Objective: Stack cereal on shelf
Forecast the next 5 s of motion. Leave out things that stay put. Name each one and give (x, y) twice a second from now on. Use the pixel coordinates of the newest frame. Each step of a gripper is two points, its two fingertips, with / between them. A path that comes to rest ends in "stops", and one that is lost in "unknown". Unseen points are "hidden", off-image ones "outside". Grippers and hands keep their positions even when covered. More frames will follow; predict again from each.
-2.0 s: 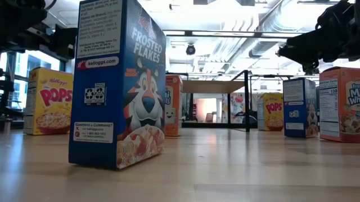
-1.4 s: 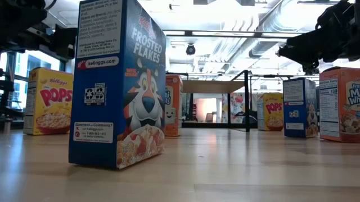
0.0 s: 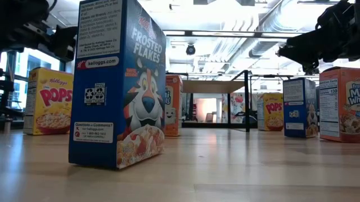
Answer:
robot's left gripper: (79, 18)/outside (79, 14)/outside (84, 11)/outside (87, 11)/outside outside (90, 5)/outside outside outside (64, 2)/outside (43, 30)/(55, 20) (46, 50)/(57, 46)

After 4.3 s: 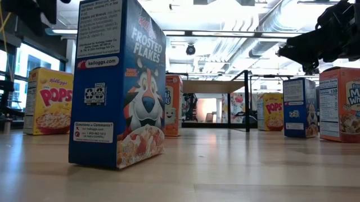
yellow Corn Pops cereal box: (49, 101) (49, 101) (49, 101) (49, 101) (49, 101) (49, 100) (49, 99) (57, 87) (65, 76) hidden hidden
robot's left gripper: (43, 26)/(56, 14) (44, 44)/(55, 39) (51, 55)/(62, 53) (54, 66)/(66, 67) (58, 71)/(69, 73) (60, 72)/(67, 73) (60, 72)/(64, 72) (58, 64)/(61, 63) (93, 36)/(95, 32) (122, 20)/(124, 19) (134, 12)/(135, 12)

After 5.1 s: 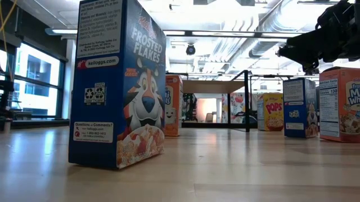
robot's left gripper: (134, 12)/(135, 13) (143, 23)/(144, 25) (146, 42)/(146, 43) (142, 47)/(141, 48) (141, 47)/(140, 48) (141, 48)/(140, 48) (142, 52)/(141, 53) stops

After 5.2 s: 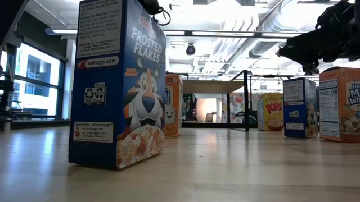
robot's left gripper: (143, 51)/(141, 51) (144, 46)/(142, 47) (142, 43)/(141, 43) (143, 13)/(144, 12) (146, 2)/outside outside outside outside outside stops
robot's right gripper: (286, 43)/(279, 52) (286, 43)/(279, 52) (286, 43)/(279, 52) (286, 43)/(279, 52) (286, 43)/(279, 52) (286, 42)/(279, 52) (286, 41)/(279, 52) (292, 25)/(281, 38) (292, 14)/(281, 26) (300, 29)/(285, 37) (309, 51)/(291, 54)

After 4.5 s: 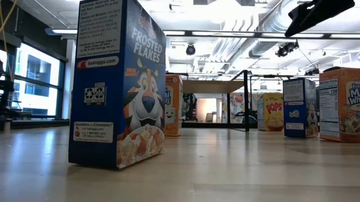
blue Frosted Flakes cereal box: (300, 108) (300, 108) (300, 108) (301, 108) (301, 108) (300, 108) (300, 108) (301, 108) (302, 107) (289, 90) (258, 52)
robot's right gripper: (300, 29)/(285, 37) (309, 51)/(291, 54) (311, 68)/(289, 67) (305, 80)/(285, 78) (309, 80)/(288, 80) (304, 70)/(284, 71) (309, 78)/(289, 79) (308, 83)/(287, 84) (307, 92)/(290, 92) (297, 81)/(284, 81) (267, 39)/(258, 42)

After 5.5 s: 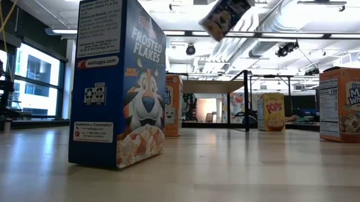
blue Frosted Flakes cereal box: (227, 14) (220, 19) (217, 39) (222, 53) (225, 60) (226, 64) stops
robot's left gripper: outside outside outside (141, 2)/outside stops
robot's right gripper: (234, 4)/(231, 5) (224, 3)/(225, 3) (219, 31)/(221, 30) (224, 47)/(224, 46) (227, 48)/(228, 48) (228, 57)/(228, 56) (227, 59)/(227, 58) stops

